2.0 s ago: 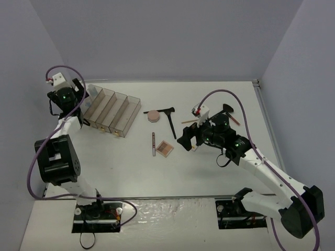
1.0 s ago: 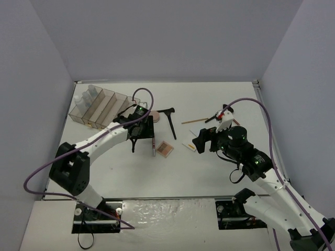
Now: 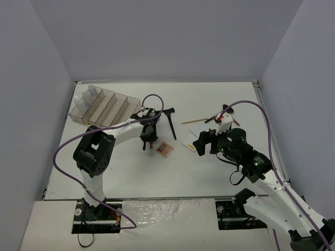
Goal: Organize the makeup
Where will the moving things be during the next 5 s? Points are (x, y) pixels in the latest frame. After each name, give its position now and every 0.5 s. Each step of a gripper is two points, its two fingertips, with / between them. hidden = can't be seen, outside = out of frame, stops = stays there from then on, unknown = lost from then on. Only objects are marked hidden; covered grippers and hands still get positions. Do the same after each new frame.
lip gloss with silver cap: (151, 145) (138, 119) (120, 116) (103, 114) hidden (98, 113) stops
red lip gloss with black cap: (213, 136) (213, 136) hidden hidden hidden (213, 136) (213, 136) (201, 125) (186, 122) (177, 125) (162, 122)
robot's left gripper: (150, 141)/(152, 140) (140, 118)/(142, 118) (99, 96)/(101, 97) (92, 101)/(103, 103) (109, 96)/(127, 98) (108, 138)/(127, 138) (110, 138)/(129, 139) (125, 133)/(141, 133) (159, 118)/(174, 121) (173, 117)/(185, 120) (174, 118)/(176, 118)
robot's right gripper: (194, 143)/(211, 136) (194, 142)/(212, 135) (194, 143)/(211, 136) (192, 143)/(209, 137) (200, 140)/(215, 140) (211, 138)/(223, 139) (213, 141)/(216, 141) (208, 130)/(210, 130) (186, 131)/(187, 130) (178, 131)/(179, 130) (173, 136)/(184, 129)

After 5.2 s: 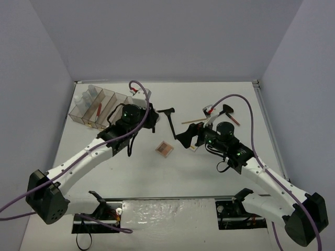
red lip gloss with black cap: (154, 120) hidden (98, 112) stops
rose-brown lip gloss tube: (233, 119) (233, 119) (233, 119) (233, 119) (233, 119) (232, 119) (225, 121) (206, 122) (185, 127) hidden hidden
robot's left gripper: (154, 114)/(156, 114) (100, 95)/(102, 95) (93, 101)/(106, 104) (109, 92)/(129, 95) (111, 132)/(130, 135) (112, 133)/(131, 135) (114, 132)/(132, 135) (134, 132)/(148, 133) (164, 115)/(179, 119) (180, 120)/(182, 120) (158, 113)/(161, 114)
robot's right gripper: (177, 136)/(191, 129) (185, 139)/(201, 133) (188, 140)/(205, 134) (209, 121)/(228, 122) (226, 116)/(242, 118) (227, 120)/(236, 121) (227, 130)/(229, 130) (205, 124)/(207, 123) (181, 130)/(182, 129) (175, 130)/(176, 129) (173, 137)/(186, 131)

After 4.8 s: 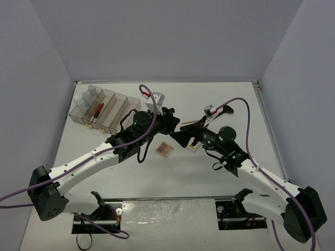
thin gold makeup pencil: (195, 121) (195, 121) (195, 121) (195, 121) (195, 121) (195, 121) (195, 121) (193, 119) (180, 101) hidden hidden
robot's left gripper: (176, 119)/(178, 119) (114, 95)/(116, 96) (96, 100)/(98, 101) (96, 98)/(110, 101) (172, 96)/(179, 105) (183, 118)/(188, 124) (186, 119)/(190, 123) (188, 123)/(189, 123) (179, 109)/(180, 110) (118, 103)/(119, 103) (92, 105)/(93, 105)
robot's right gripper: (171, 133)/(180, 127) (179, 139)/(194, 132) (180, 146)/(195, 137) (180, 148)/(195, 139) (181, 148)/(196, 139) (183, 151)/(197, 143) (184, 153)/(198, 145) (184, 153)/(198, 146) (186, 153)/(200, 146) stops

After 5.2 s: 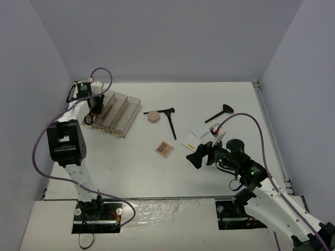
square eyeshadow palette: (164, 149) (164, 149) (164, 149) (164, 149) (166, 148) (157, 139) hidden (115, 108) (114, 110) hidden (114, 110)
robot's left gripper: (94, 110)/(100, 111) (100, 92)/(118, 94) (148, 135)/(165, 143) (155, 144)/(171, 152) (163, 147)/(174, 153) (151, 135)/(162, 140) (106, 99)/(118, 102) (106, 100)/(117, 105) (106, 98)/(120, 104) (142, 104)/(158, 108) (146, 118)/(160, 123)

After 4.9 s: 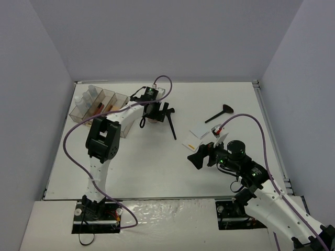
round pink compact: (153, 116) (153, 116) hidden hidden (117, 105) (117, 105) (117, 105) (117, 105) (117, 105) (117, 105) hidden
robot's left gripper: (148, 116)/(162, 120) (148, 117)/(159, 120) (144, 107)/(155, 110) (109, 98)/(121, 98) (110, 102)/(124, 103) (123, 98)/(140, 101) (183, 136)/(197, 145) (183, 139)/(197, 149) (186, 142)/(198, 150) (175, 146)/(186, 153) (120, 110)/(134, 114)
robot's right gripper: (188, 157)/(202, 149) (188, 157)/(203, 149) (188, 157)/(203, 149) (188, 157)/(203, 149) (188, 157)/(203, 149) (189, 157)/(203, 149) (192, 154)/(206, 144) (199, 158)/(212, 143) (200, 158)/(213, 144) (201, 156)/(215, 143) (201, 155)/(216, 142)

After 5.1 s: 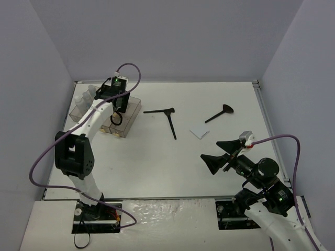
robot's left gripper: (105, 105)/(118, 109) (96, 110)/(108, 115) (97, 115)/(109, 121) (97, 112)/(112, 118) (118, 108)/(136, 112) (175, 121)/(189, 129) (191, 126)/(204, 136) (192, 127)/(204, 137) (187, 132)/(197, 140) (143, 108)/(156, 115) (95, 105)/(108, 110)

